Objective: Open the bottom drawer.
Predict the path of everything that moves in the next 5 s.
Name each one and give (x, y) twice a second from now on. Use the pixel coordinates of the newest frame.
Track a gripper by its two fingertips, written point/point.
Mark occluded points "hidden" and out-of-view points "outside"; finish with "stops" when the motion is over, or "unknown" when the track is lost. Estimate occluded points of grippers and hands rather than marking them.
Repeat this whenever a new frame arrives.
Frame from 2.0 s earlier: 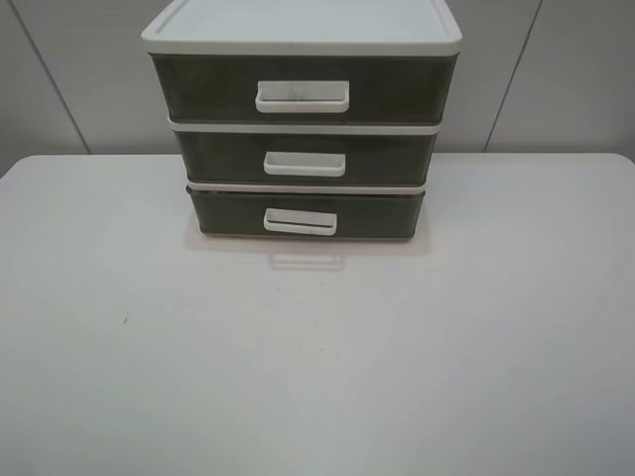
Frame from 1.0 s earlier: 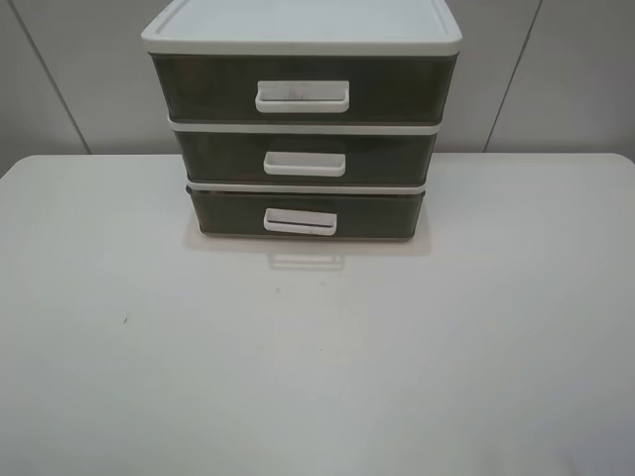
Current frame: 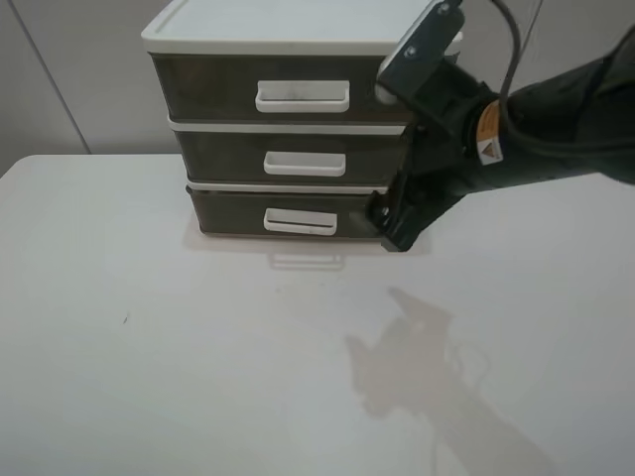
black robot gripper: (351, 215)/(389, 149) (331, 278)/(330, 199) (323, 290)/(319, 215) (315, 272)/(311, 205) (315, 270)/(312, 204) (315, 270)/(312, 205) (315, 271)/(312, 206) (311, 269)/(309, 203) (313, 268)/(311, 203) (315, 264)/(313, 206) (313, 249)/(311, 214)

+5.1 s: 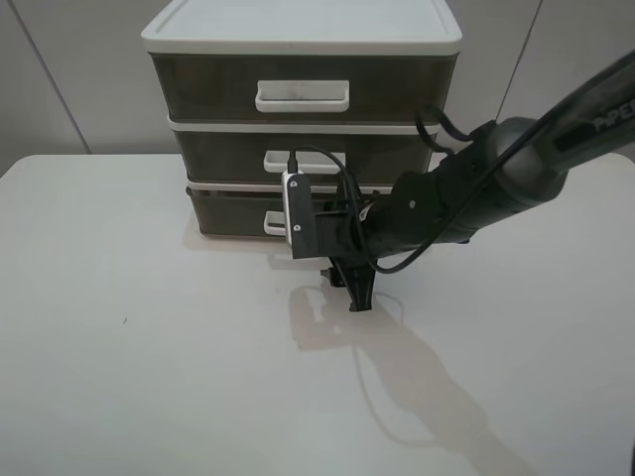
smoky plastic drawer with white handle: (306, 213) (306, 214) (306, 215) (306, 216) (306, 217) (305, 219) (305, 221) (305, 223) (307, 231) (310, 235) (310, 236)
black robot gripper: (313, 246)/(311, 216) (312, 242)/(310, 221) (311, 238)/(310, 225) (311, 237)/(310, 229) (312, 238)/(311, 230) (312, 240)/(311, 232) (311, 243)/(310, 236) (310, 247)/(309, 239) (316, 262)/(315, 254) (318, 280)/(317, 263) (311, 282)/(313, 252)

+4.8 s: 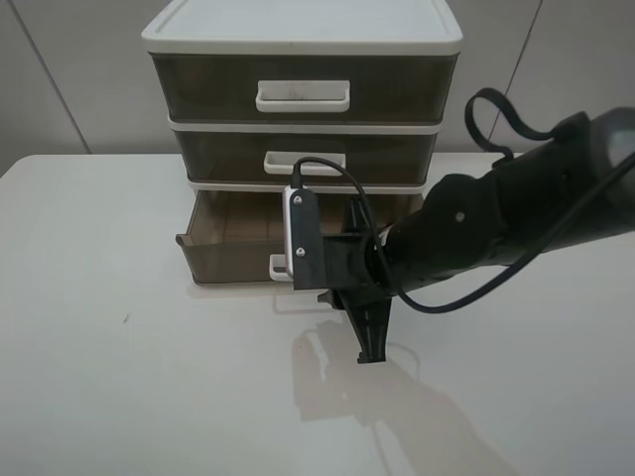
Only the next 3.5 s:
black robot gripper: (315, 292)/(313, 263) (312, 265)/(321, 234) (465, 204)/(496, 170) outside outside outside outside outside

